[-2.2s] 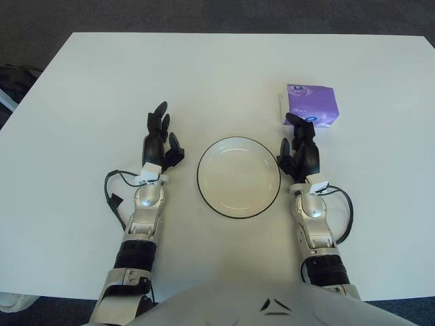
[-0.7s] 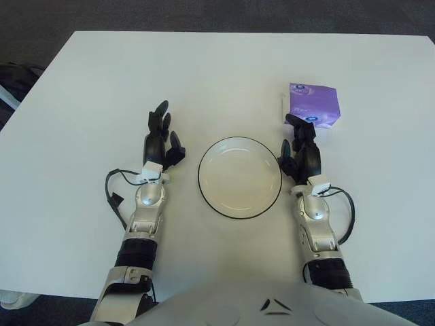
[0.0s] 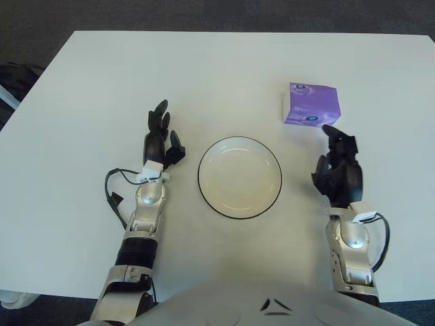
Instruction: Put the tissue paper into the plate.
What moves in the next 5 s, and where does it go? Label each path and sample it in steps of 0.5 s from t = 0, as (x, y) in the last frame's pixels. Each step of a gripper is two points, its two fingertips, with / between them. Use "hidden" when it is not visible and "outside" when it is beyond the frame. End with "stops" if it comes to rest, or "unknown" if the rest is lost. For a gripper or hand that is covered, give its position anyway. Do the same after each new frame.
right gripper: (322, 156)/(324, 126) (360, 131)/(377, 88) (352, 105)/(377, 51) (345, 80)/(377, 15) (333, 83)/(355, 16) (323, 100)/(329, 37) (324, 109)/(320, 52) (325, 118)/(310, 66) (329, 116)/(314, 67) (329, 112)/(319, 66) (326, 109)/(319, 64)

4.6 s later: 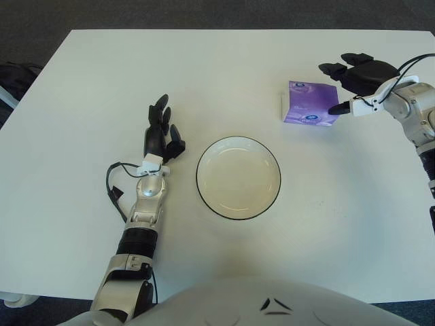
right gripper: (329, 111)/(319, 66) (326, 109)/(319, 64) (322, 107)/(317, 63) (319, 108)/(313, 63) (316, 110)/(307, 64) (314, 114)/(301, 67) (312, 119)/(296, 71) (311, 123)/(293, 77) (309, 126)/(292, 80) (306, 125)/(291, 80) (302, 124)/(290, 78)

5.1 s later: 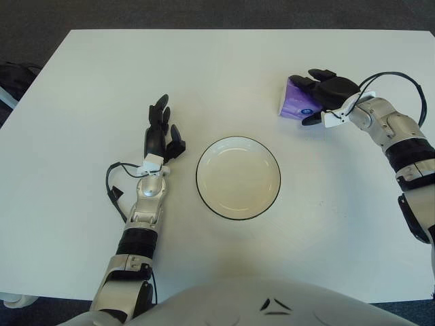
purple tissue pack: (307, 101) (310, 97) (311, 96) (311, 96) (312, 100) (312, 102) (311, 103) (311, 100) (308, 86) (302, 68) (287, 73)
right gripper: (302, 123)/(290, 77) (303, 119)/(293, 74) (303, 118)/(295, 73) (300, 117)/(296, 75) (295, 119)/(296, 81) (291, 119)/(296, 85) (291, 118)/(295, 86) (291, 116)/(296, 83) (289, 103)/(296, 68) (284, 90)/(293, 47) (271, 100)/(280, 50)

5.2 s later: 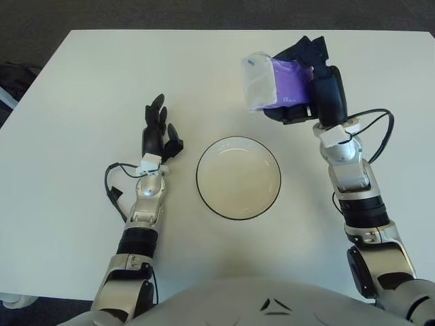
purple tissue pack: (279, 82) (259, 119) (245, 149) (241, 164) (241, 164) (240, 158) (239, 163) (239, 175) stops
right gripper: (264, 111)/(273, 59) (255, 147)/(248, 97) (249, 176)/(230, 129) (247, 189)/(224, 145) (247, 190)/(225, 146) (245, 184)/(223, 139) (245, 178)/(220, 124) (248, 175)/(216, 111) (251, 172)/(219, 106) (254, 166)/(226, 99) (277, 104)/(279, 45)

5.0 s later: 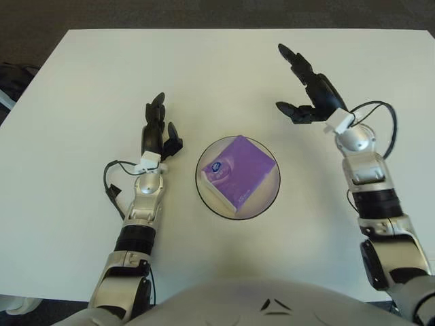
left gripper: (170, 123)/(163, 93) (169, 123)/(163, 93) (169, 124)/(163, 94) (169, 125)/(163, 95) (169, 127)/(163, 96) (169, 128)/(163, 97) (169, 128)/(163, 98) (169, 128)/(163, 98) (170, 128)/(163, 98) (170, 129)/(164, 98) (170, 132)/(164, 101)
right gripper: (277, 104)/(279, 45) (284, 98)/(293, 54) (285, 107)/(290, 69) (286, 114)/(289, 81) (289, 117)/(293, 87) (291, 121)/(296, 92) (293, 125)/(298, 95) (292, 126)/(298, 97) (292, 126)/(297, 99) (291, 126)/(294, 104) (293, 129)/(295, 108)

